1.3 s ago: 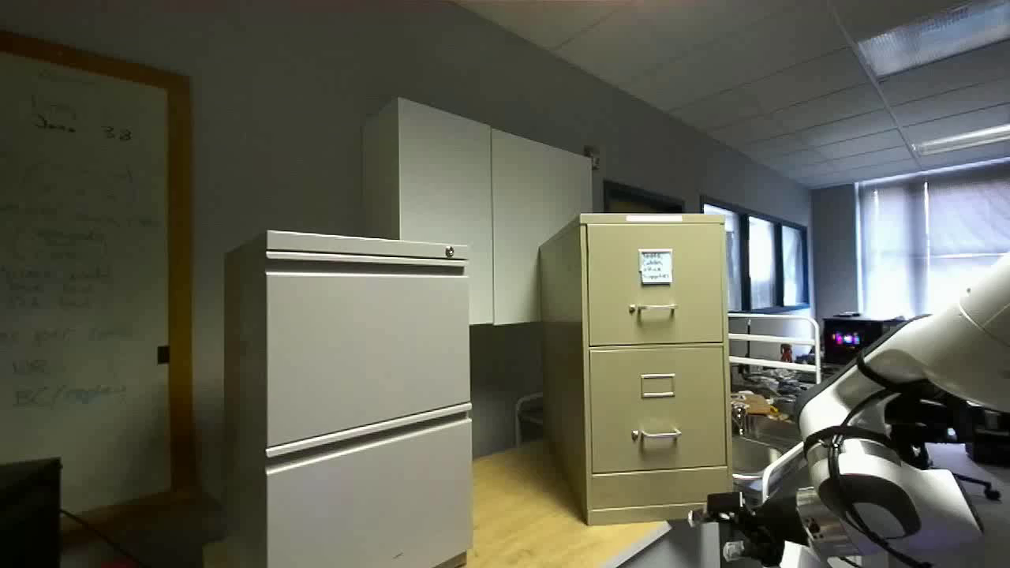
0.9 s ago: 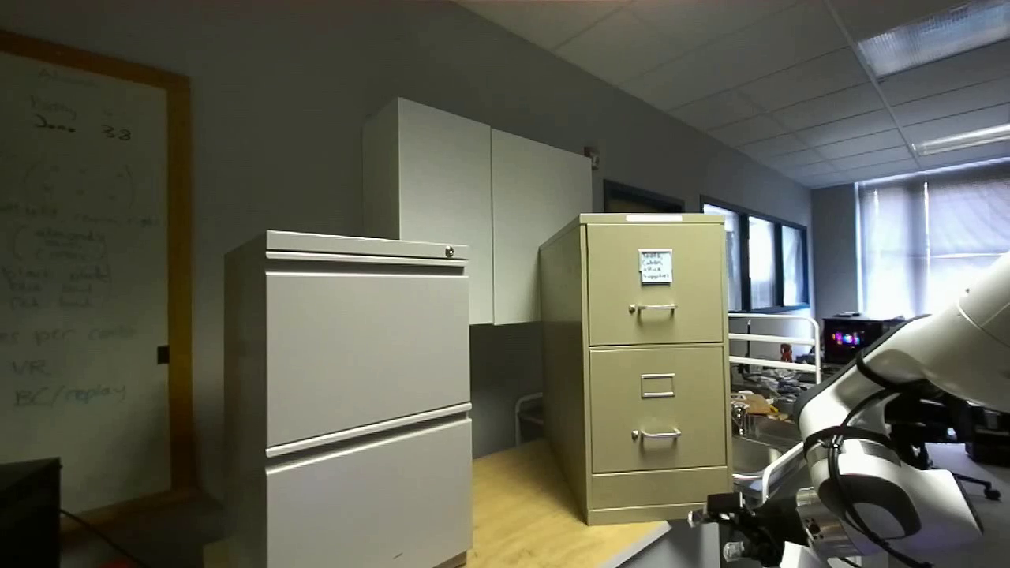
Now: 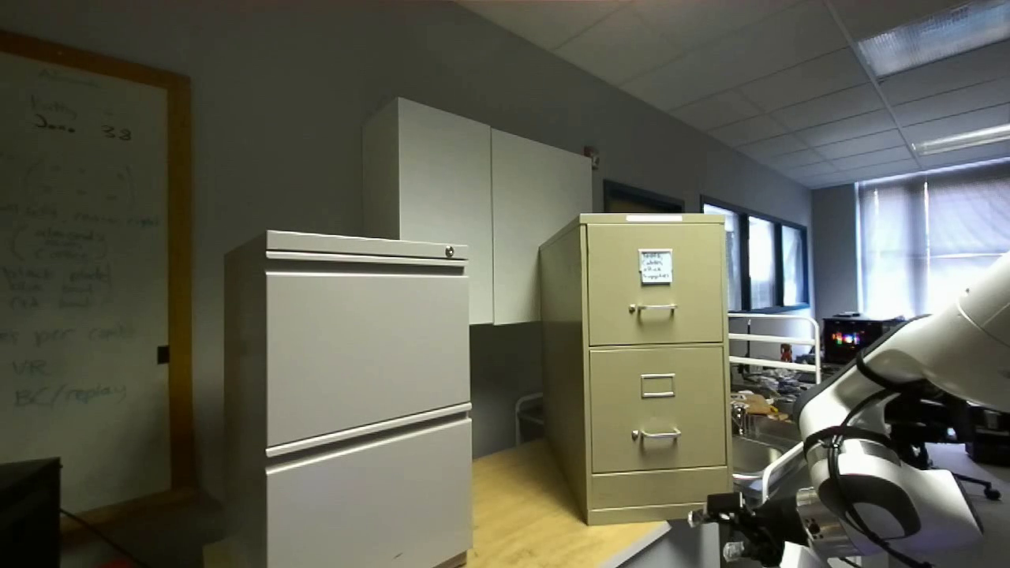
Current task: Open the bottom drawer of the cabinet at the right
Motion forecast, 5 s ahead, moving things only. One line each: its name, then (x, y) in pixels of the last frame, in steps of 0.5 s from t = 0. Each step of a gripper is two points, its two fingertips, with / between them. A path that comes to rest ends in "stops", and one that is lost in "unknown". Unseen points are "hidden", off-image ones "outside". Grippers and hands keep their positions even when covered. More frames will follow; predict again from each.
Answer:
gripper: (725, 549)/(693, 518) (725, 550)/(694, 519) (700, 510)/(672, 480) (675, 454)/(654, 422) (678, 443)/(665, 409) (670, 433)/(662, 399) (670, 447)/(662, 412) (669, 446)/(665, 426) (664, 435)/(663, 430) stops

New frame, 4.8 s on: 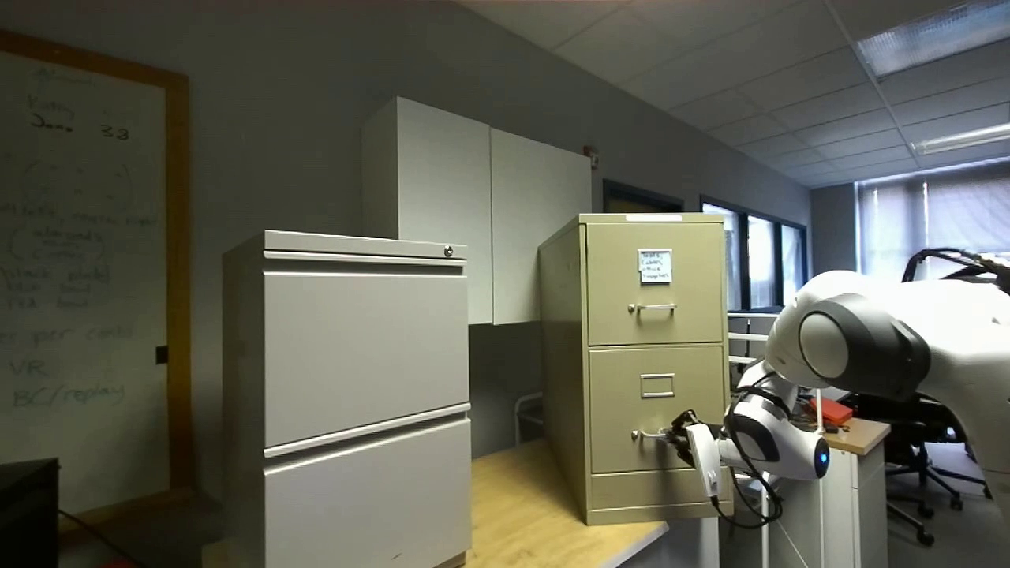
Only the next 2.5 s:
beige cabinet drawer: (647, 404) (653, 409) (666, 418) (676, 427) (686, 435) (696, 443)
gripper: (664, 437)/(663, 432) (669, 443)/(669, 437) (684, 455)/(683, 449) (700, 469)/(699, 463) (717, 482)/(716, 475) (725, 489)/(725, 482)

